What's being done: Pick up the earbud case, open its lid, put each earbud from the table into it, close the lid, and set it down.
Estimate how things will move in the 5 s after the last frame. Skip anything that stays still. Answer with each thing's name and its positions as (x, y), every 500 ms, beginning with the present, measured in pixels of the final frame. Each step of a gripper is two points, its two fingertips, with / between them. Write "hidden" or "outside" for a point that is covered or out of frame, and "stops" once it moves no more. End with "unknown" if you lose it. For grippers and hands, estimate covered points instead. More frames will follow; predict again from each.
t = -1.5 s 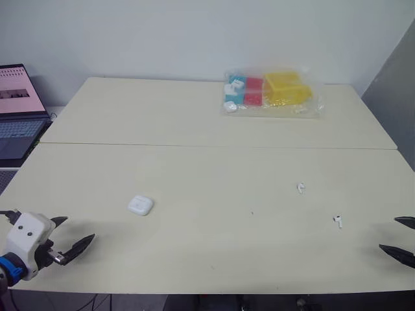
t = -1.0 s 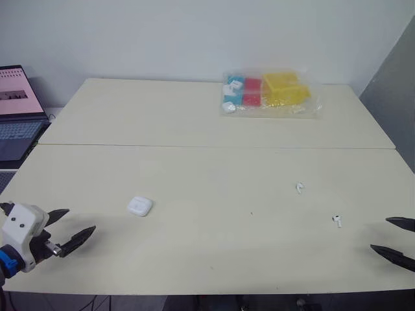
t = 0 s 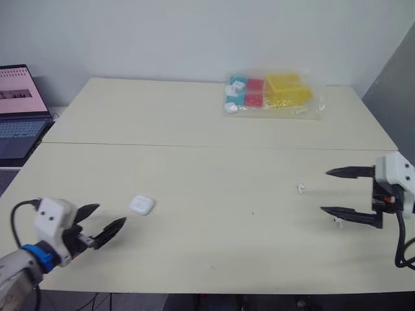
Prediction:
white earbud case: (141, 205) (141, 205) (141, 205) (141, 206) (141, 207) (159, 204) (234, 186) (239, 187) (240, 188) (240, 189) (248, 190)
left gripper: (100, 205)/(126, 217) (113, 201)/(138, 213) (126, 198)/(149, 209) (134, 197)/(156, 207) (134, 200)/(155, 208) (153, 196)/(172, 208) (234, 174)/(242, 198) (240, 174)/(246, 200) (241, 175)/(247, 201) stops
right gripper: (326, 172)/(320, 207) (307, 174)/(305, 211) (288, 176)/(289, 215) (276, 177)/(280, 217) (276, 177)/(280, 218) (274, 178)/(275, 216) (265, 181)/(258, 208) (253, 187)/(241, 202) (248, 187)/(240, 199) (243, 188)/(238, 197) (249, 187)/(246, 197)

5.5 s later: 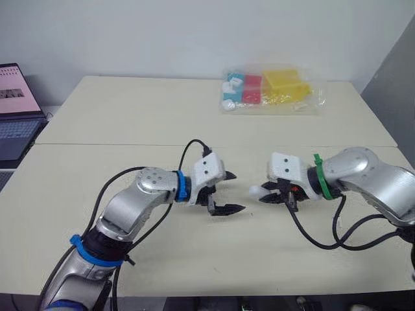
white earbud case: (261, 192) (258, 194) (255, 195) (252, 196) (248, 190) (246, 187) (247, 189) (249, 190) (247, 189) (244, 187) (242, 187)
left gripper: (237, 177)/(246, 207) (240, 181)/(248, 206) (243, 186)/(250, 205) (246, 190)/(252, 203) (243, 186)/(248, 197) (242, 184)/(247, 194) (242, 187)/(248, 198) (243, 190)/(250, 201) (241, 189)/(247, 200) (239, 188)/(245, 199) (237, 188)/(243, 198)
right gripper: (261, 186)/(259, 200) (258, 187)/(257, 201) (256, 188)/(254, 202) (254, 189)/(252, 203) (256, 171)/(255, 196) (257, 159)/(256, 190) (257, 156)/(255, 186) (257, 152)/(254, 182) (293, 173)/(282, 194) (329, 194)/(311, 205) (348, 207)/(327, 213)

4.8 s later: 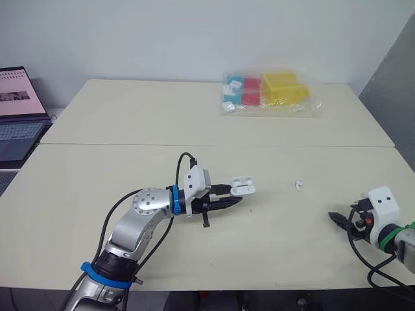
white earbud case: (243, 187) (242, 187) (241, 188) (240, 190) (239, 192) (239, 193) (240, 195) (242, 194) (242, 192) (242, 186) (243, 166)
white earbud: hidden (338, 221) hidden (317, 225) (327, 228) (329, 229) (331, 230) (331, 230) (317, 212) (298, 192) (265, 162)
left gripper: (237, 188)/(243, 198) (237, 188)/(243, 198) (236, 189)/(242, 199) (235, 190)/(240, 201) (234, 192)/(239, 203) (235, 194)/(240, 204) (235, 196)/(241, 206) (237, 195)/(243, 205) (237, 193)/(243, 203) (237, 187)/(243, 197) (239, 167)/(246, 176)
right gripper: (351, 206)/(328, 213) (344, 209)/(324, 213) (333, 212)/(326, 214) (311, 221)/(311, 229) (322, 223)/(326, 235) (324, 218)/(327, 238) (326, 214)/(329, 242) (326, 219)/(329, 241) (311, 205)/(313, 220) (294, 187)/(294, 196) (264, 155)/(260, 164)

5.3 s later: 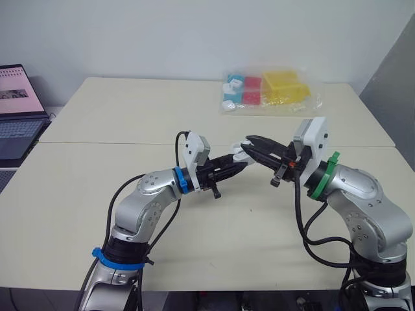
white earbud case: (244, 154) (244, 155) (244, 155) (243, 155) (239, 161) (235, 168) (235, 168) (235, 170) (234, 176) (233, 180) (234, 180)
white earbud: (246, 144) (247, 148) (249, 153) (249, 155) (245, 162) (241, 168) (241, 169) (241, 170) (240, 176) (239, 180) (240, 180)
white earbud: hidden hidden hidden hidden hidden hidden (300, 188) hidden (304, 216) (321, 226) (323, 225)
left gripper: (241, 155)/(248, 163) (241, 156)/(248, 165) (241, 158)/(248, 167) (239, 159)/(246, 167) (235, 164)/(242, 173) (231, 170)/(237, 178) (231, 171)/(238, 179) (231, 172)/(238, 181) (230, 177)/(236, 186) (228, 182)/(235, 190) (229, 182)/(236, 191)
right gripper: (246, 137)/(241, 144) (248, 142)/(243, 149) (250, 146)/(245, 154) (263, 143)/(248, 163) (283, 158)/(267, 170) (303, 174)/(286, 178) (301, 180)/(291, 184) (294, 190)/(289, 195) (298, 213)/(299, 221) (311, 219)/(316, 232) (314, 211)/(320, 234)

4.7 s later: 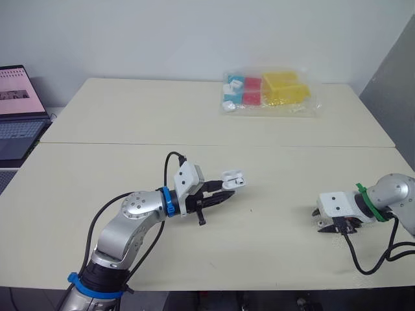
white earbud case: (233, 181) (234, 179) (241, 180) (241, 179) (240, 179) (241, 175) (243, 166) (243, 159) (243, 159) (241, 158) (240, 156)
white earbud: (239, 181) (241, 180) (246, 181) (246, 180) (246, 179) (248, 176) (250, 170) hidden hidden hidden (246, 155)
white earbud: (323, 225) (323, 225) (323, 225) (323, 225) (322, 225) (300, 208) (257, 170) (242, 150) (240, 155) (237, 158) (236, 158)
left gripper: (228, 183)/(235, 191) (230, 181)/(236, 190) (236, 183)/(243, 191) (236, 182)/(243, 191) (236, 182)/(243, 190) (237, 178)/(244, 186) (239, 167)/(246, 176) (240, 161)/(247, 169) (240, 162)/(247, 170) (238, 160)/(245, 168) (236, 158)/(243, 167)
right gripper: (312, 215)/(317, 231) (315, 209)/(322, 235) (321, 211)/(327, 233) (319, 212)/(323, 234) (317, 215)/(320, 231) (295, 203)/(296, 212) (255, 165)/(251, 173) (242, 145)/(236, 152) (240, 150)/(234, 157) (240, 154)/(230, 166) (247, 152)/(231, 171)

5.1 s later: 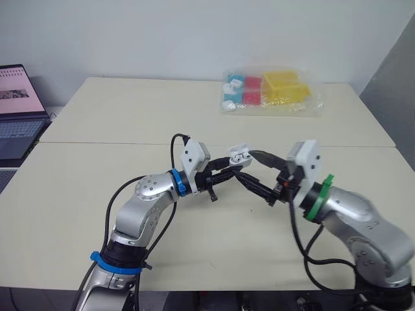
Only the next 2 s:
white earbud case: (240, 156) (248, 170) (253, 179) (254, 185) (243, 189)
white earbud: (246, 155) (255, 171) hidden hidden hidden
white earbud: (236, 158) (244, 173) hidden hidden hidden
left gripper: (236, 158)/(243, 167) (243, 172)/(250, 181) (248, 177)/(254, 187) (248, 181)/(254, 192) (238, 186)/(245, 195)
right gripper: (248, 152)/(232, 170) (266, 138)/(263, 144) (256, 158)/(254, 162) (253, 174)/(252, 178) (261, 188)/(259, 191)

